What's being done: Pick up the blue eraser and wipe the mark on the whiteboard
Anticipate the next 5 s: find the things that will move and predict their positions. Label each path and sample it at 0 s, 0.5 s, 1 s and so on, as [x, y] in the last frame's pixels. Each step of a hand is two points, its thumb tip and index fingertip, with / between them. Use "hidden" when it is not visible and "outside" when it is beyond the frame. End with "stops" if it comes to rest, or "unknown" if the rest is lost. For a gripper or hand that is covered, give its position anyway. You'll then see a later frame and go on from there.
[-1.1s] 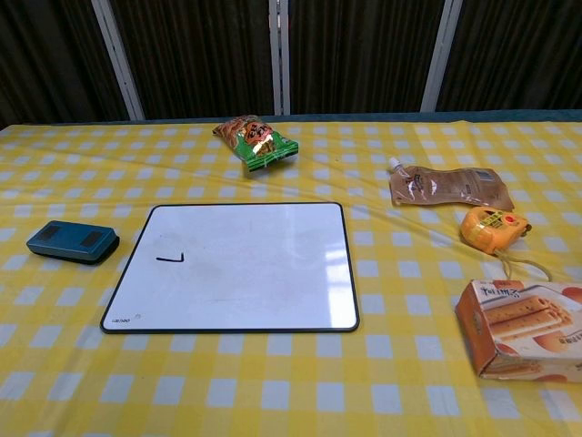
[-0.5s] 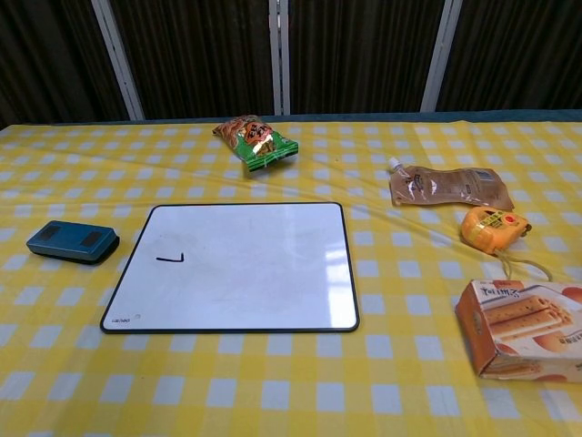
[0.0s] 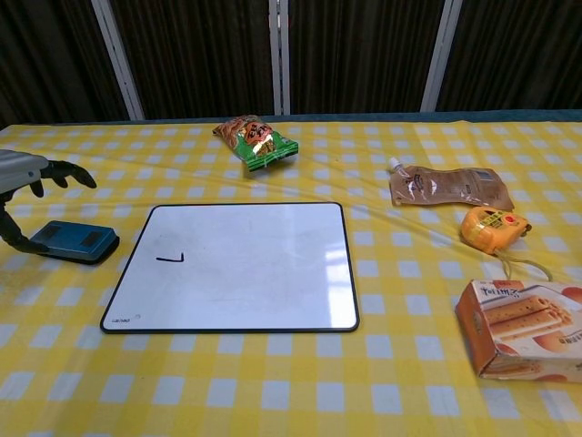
blue eraser: [73, 242] [74, 241] [82, 235] [135, 217] [182, 244] [188, 268] [178, 262] [182, 255] [200, 271] [177, 245] [188, 254]
five-fingered robot hand: [45, 249]/[94, 186] [62, 253]/[98, 209] [69, 247]/[92, 214] [121, 230]/[143, 196] [172, 258]/[191, 226] [178, 285]/[190, 257] [169, 280]/[174, 255] [175, 273]/[178, 248] [191, 289]/[197, 263] [172, 261]/[173, 238] [182, 270]/[183, 246]

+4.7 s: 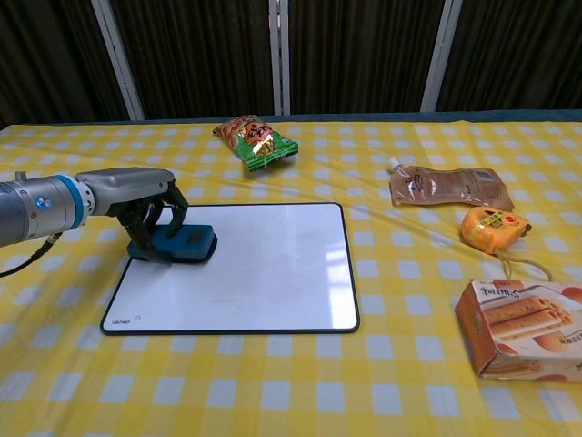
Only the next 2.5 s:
blue eraser: [173, 244] [197, 260] [202, 251] [221, 253] [224, 225] [85, 218]
five-fingered robot hand: [168, 259]/[168, 236] [192, 277]/[193, 253] [198, 268]/[197, 245] [217, 270]/[216, 246] [219, 246]/[217, 218] [81, 234]/[82, 209]

